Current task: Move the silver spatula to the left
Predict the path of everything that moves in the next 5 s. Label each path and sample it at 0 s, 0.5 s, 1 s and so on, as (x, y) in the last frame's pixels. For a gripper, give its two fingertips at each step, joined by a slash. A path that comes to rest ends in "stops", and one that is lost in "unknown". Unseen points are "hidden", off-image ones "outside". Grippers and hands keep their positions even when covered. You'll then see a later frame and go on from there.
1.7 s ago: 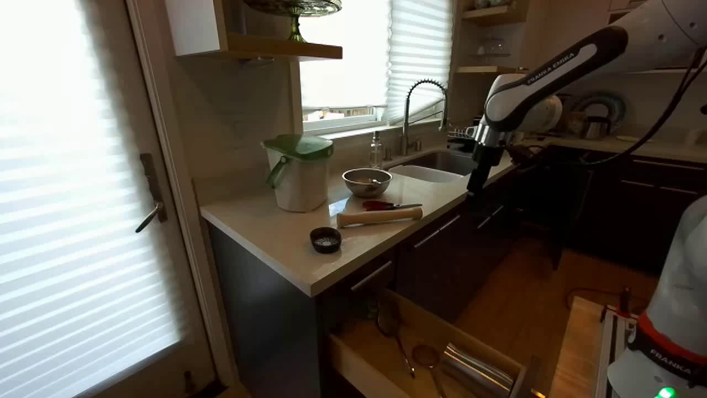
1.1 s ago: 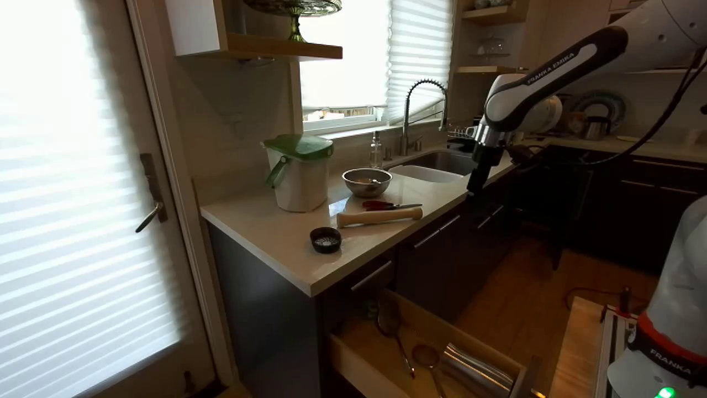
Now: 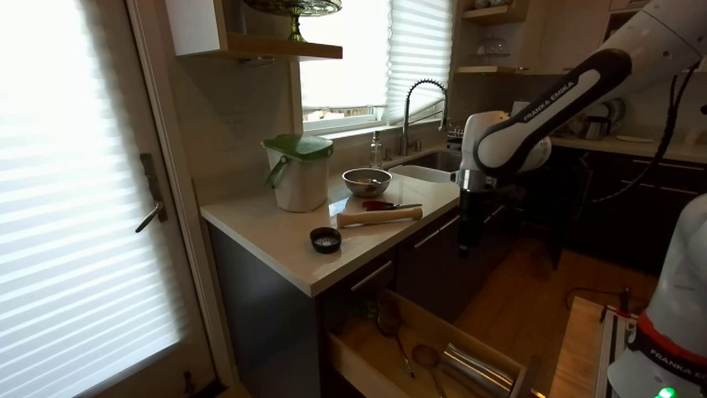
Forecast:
gripper: (473, 246)/(464, 258) (461, 256)/(450, 269) (460, 256)/(448, 268) (449, 277)/(431, 288) (439, 310)/(415, 317) (424, 326)/(398, 330) (421, 333)/(395, 337) (419, 332)/(393, 337) (416, 338)/(390, 341) (409, 337)/(384, 339) (401, 339)/(387, 340)

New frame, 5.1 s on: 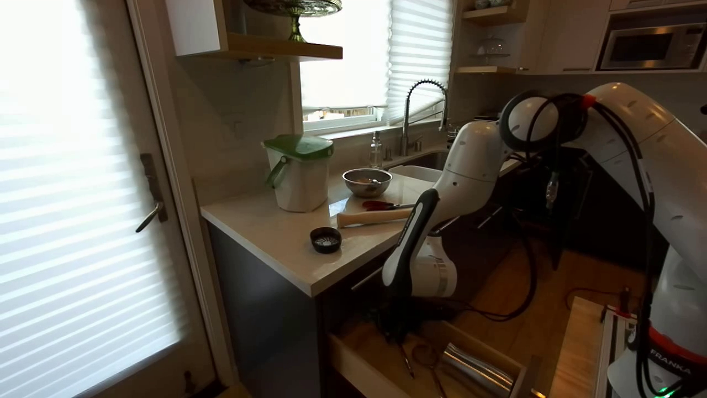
silver spatula with round head: (393, 331) (390, 326) (391, 328) (393, 331) (405, 344) (410, 354) (415, 364) (418, 374) (422, 383) (421, 381) (418, 371)
gripper: (400, 339)/(388, 340) (391, 336)/(389, 336) (393, 337)/(392, 337) (395, 338)/(394, 338) (407, 350)/(406, 350) (414, 363)/(414, 363) (424, 372)/(423, 372) (431, 383)/(431, 384) (441, 396)/(440, 396) (439, 393)/(439, 394) (433, 380)/(432, 380)

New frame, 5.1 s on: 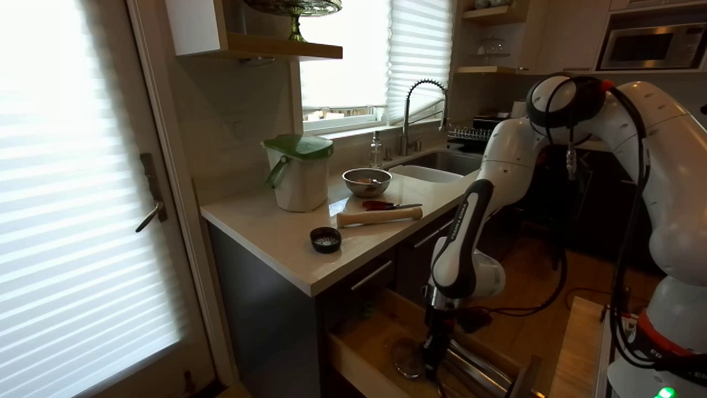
silver spatula with round head: (418, 368) (418, 365) (422, 362) (423, 362) (412, 381) stops
gripper: (431, 377)/(430, 377) (430, 374)/(430, 374) (437, 370)/(436, 371) (439, 363)/(436, 365) (439, 360)/(426, 370) (440, 357)/(422, 371) (435, 352)/(416, 363) (428, 330)/(408, 337) (430, 304)/(409, 307) (430, 289)/(411, 293) (436, 287)/(422, 295)

